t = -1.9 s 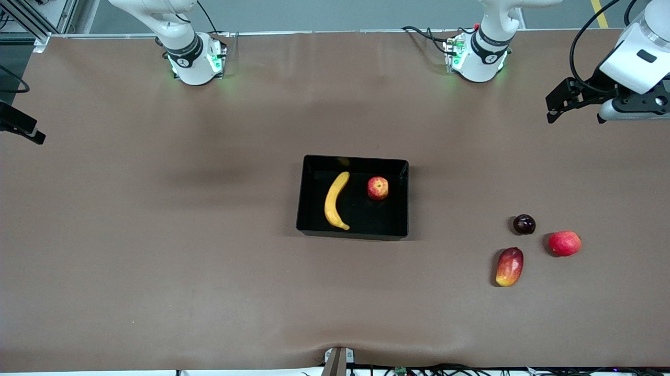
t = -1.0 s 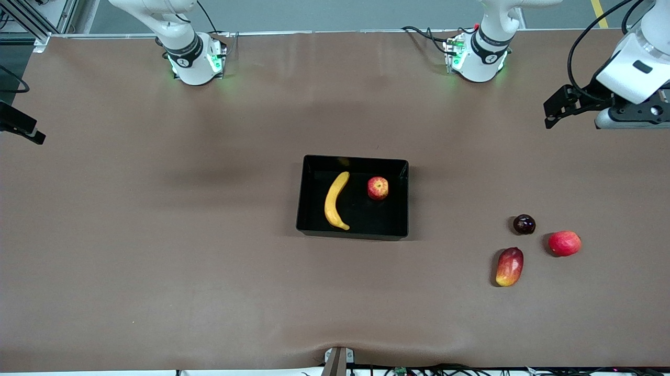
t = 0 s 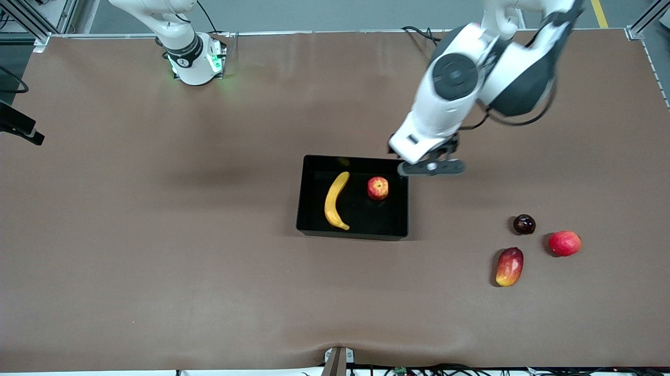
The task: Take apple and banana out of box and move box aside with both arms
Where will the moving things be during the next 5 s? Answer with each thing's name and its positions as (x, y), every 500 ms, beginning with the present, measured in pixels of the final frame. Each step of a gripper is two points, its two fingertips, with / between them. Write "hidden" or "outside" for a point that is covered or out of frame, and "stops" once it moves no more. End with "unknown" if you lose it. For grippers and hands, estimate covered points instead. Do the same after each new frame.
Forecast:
red-yellow apple: (378, 188) (378, 188) (378, 188) (378, 188) (387, 192) (411, 205) (436, 218) (476, 234) (516, 251) (516, 254) (492, 240)
robot's left gripper: (400, 154)/(436, 153) (372, 174)/(403, 175) (360, 182)/(388, 184) (364, 184)/(391, 185) (368, 188)/(387, 189) (374, 196)/(395, 198) (420, 208)/(445, 212) (480, 225)/(505, 230) (509, 242)/(532, 248) (512, 243)/(534, 250) (482, 232)/(502, 238)
robot's right gripper: outside/(41, 141) outside/(41, 141) outside/(41, 142) outside/(43, 146) (5, 151)/(47, 153) stops

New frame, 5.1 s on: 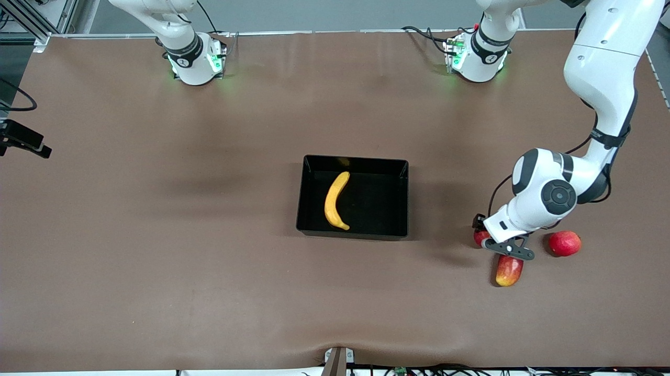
yellow banana: (335, 201) (335, 201) (335, 201) (335, 201) (335, 201) (335, 201) (337, 202) (340, 204) (347, 210) (388, 225) (439, 245)
robot's left gripper: (478, 230)/(498, 236) (474, 225)/(494, 231) (461, 220)/(491, 229) (394, 194)/(425, 201) (337, 184)/(366, 190) (327, 187)/(354, 191) (325, 193)/(349, 196) (329, 197)/(340, 199) (334, 200)/(346, 201) (371, 209)/(384, 211) (429, 224)/(442, 229)
robot's right gripper: (6, 152)/(48, 154) (6, 152)/(48, 154) (6, 152)/(48, 154) (6, 152)/(48, 154) (7, 153)/(49, 155) (10, 155)/(51, 157) (11, 155)/(52, 157) (16, 158)/(57, 160) (31, 165)/(69, 167) (70, 172)/(106, 172) (135, 174)/(168, 177)

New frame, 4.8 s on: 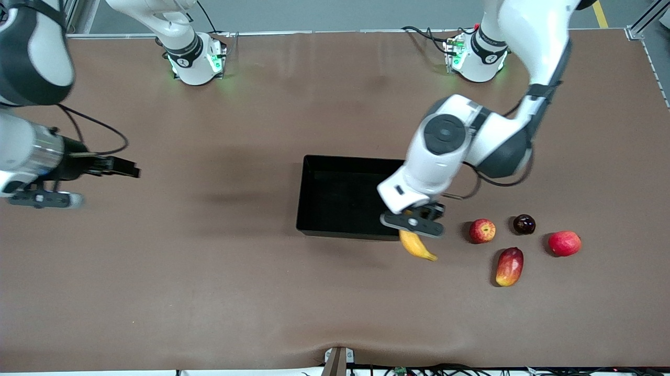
yellow banana: (414, 236) (470, 255) (514, 266) (538, 275) (544, 288) (542, 292) (539, 289) (537, 288) (539, 291) (542, 291) (544, 290)
black rectangular box: (353, 197) (353, 197) (353, 197) (353, 197) (351, 199) (331, 206) (279, 214) (206, 213) (153, 204) stops
robot's left gripper: (400, 217)/(413, 220) (458, 232)/(471, 238) (515, 241)/(526, 250) (539, 253)/(548, 263) (547, 269)/(555, 280) (542, 274)/(551, 285) (538, 271)/(546, 280) (535, 272)/(543, 282) (537, 274)/(548, 287) (542, 273)/(570, 296) (547, 261)/(580, 281)
robot's right gripper: (104, 172)/(138, 173) (182, 187)/(215, 189) (264, 197)/(293, 201) (288, 201)/(314, 204) (298, 200)/(308, 202) (281, 201)/(283, 202) (229, 207)/(231, 207) (147, 209)/(149, 209) (100, 204)/(101, 204) (104, 203)/(105, 203) (103, 203)/(107, 204)

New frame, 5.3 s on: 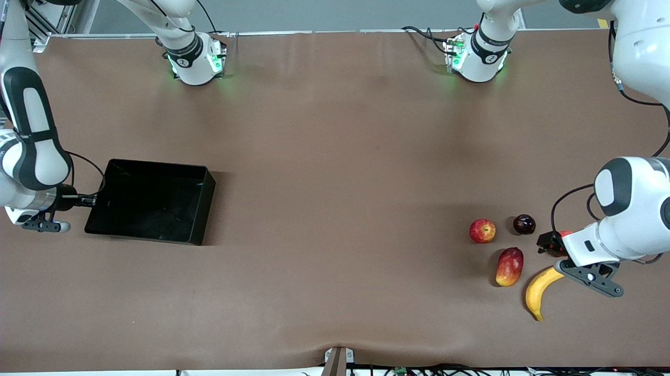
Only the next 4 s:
robot's left gripper: (541, 251)/(575, 268) (538, 235)/(575, 243) (538, 222)/(576, 223) (550, 208)/(592, 208) (558, 189)/(602, 187) (558, 165)/(604, 164) (549, 143)/(595, 142) (550, 123)/(596, 122) (547, 125)/(593, 125)
robot's right gripper: (97, 203)/(110, 204) (55, 226)/(85, 224) (29, 239)/(68, 232) (15, 186)/(57, 179) (14, 136)/(57, 129) (23, 121)/(67, 113) stops

